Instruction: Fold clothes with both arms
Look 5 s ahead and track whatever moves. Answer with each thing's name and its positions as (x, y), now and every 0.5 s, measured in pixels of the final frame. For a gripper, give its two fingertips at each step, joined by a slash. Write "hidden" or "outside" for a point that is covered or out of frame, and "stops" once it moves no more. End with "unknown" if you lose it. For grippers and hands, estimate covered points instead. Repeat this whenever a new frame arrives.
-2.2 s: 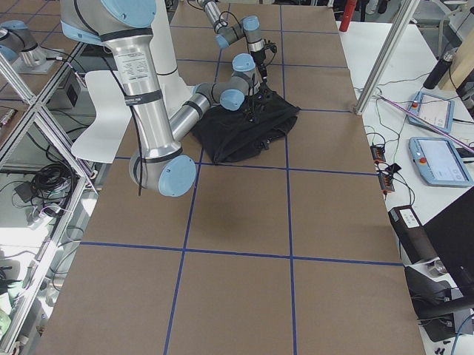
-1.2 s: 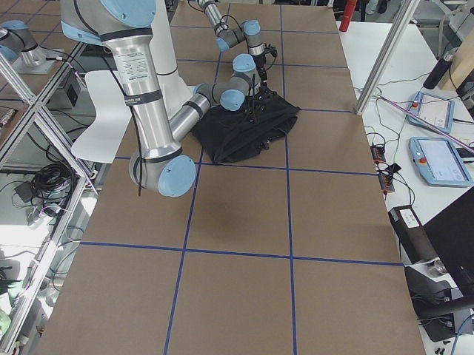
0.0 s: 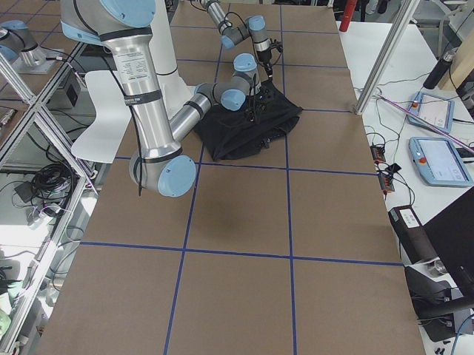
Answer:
black T-shirt: (247, 122) (256, 119) (265, 117) (274, 114) stops
robot's left gripper: (270, 82)/(270, 82) (292, 85)/(292, 85) (316, 88)/(316, 88) (323, 91)/(324, 91) (325, 83)/(328, 87) (311, 73)/(314, 78) (309, 72)/(312, 77) (308, 73)/(312, 77) (308, 73)/(311, 78) (307, 73)/(311, 78) (294, 73)/(299, 76)
robot's right gripper: (265, 108)/(254, 122) (265, 108)/(254, 122) (265, 109)/(254, 122) (265, 109)/(254, 123) (265, 109)/(254, 123) (253, 109)/(241, 122) (236, 115)/(224, 126) (236, 121)/(223, 131) (237, 123)/(225, 133) (235, 126)/(232, 129) (232, 124)/(232, 125)

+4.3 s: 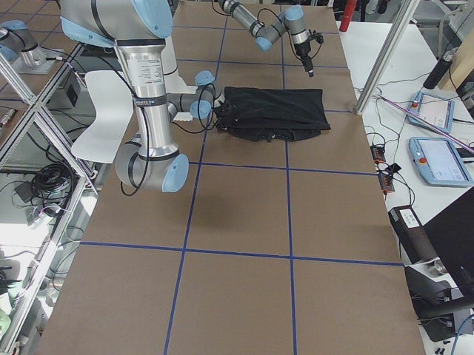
robot's left gripper: (307, 73)/(311, 78) (305, 73)/(309, 77) (265, 74)/(271, 74) (230, 82)/(236, 82) (220, 90)/(225, 91) (221, 92)/(225, 93) (224, 90)/(224, 90) (222, 74)/(223, 74) (249, 69)/(249, 68) (274, 73)/(274, 73) (302, 80)/(303, 80)
robot's right gripper: (237, 125)/(229, 131) (233, 125)/(233, 126) (230, 123)/(230, 124) (229, 123)/(229, 123) (229, 123)/(229, 123) (229, 122)/(229, 123) (229, 121)/(229, 122) (220, 115)/(220, 116) (244, 113)/(243, 114) (272, 117)/(271, 117) (294, 122)/(293, 123)

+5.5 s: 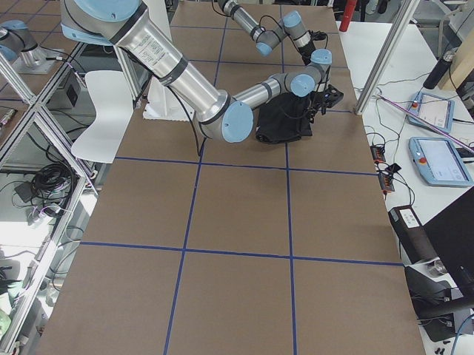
robot's left gripper: (315, 74)/(323, 75) (310, 69)/(319, 70) (295, 47)/(295, 52) (293, 20)/(288, 27) outside/(288, 3) outside outside outside outside stops
robot's right gripper: (322, 114)/(312, 122) (318, 110)/(306, 121) (310, 129)/(302, 144) (301, 160)/(298, 179) (293, 181)/(295, 204) (281, 174)/(285, 197) (272, 181)/(275, 205) (269, 194)/(270, 218) (265, 200)/(265, 224) (263, 197)/(264, 220) (263, 193)/(264, 217)

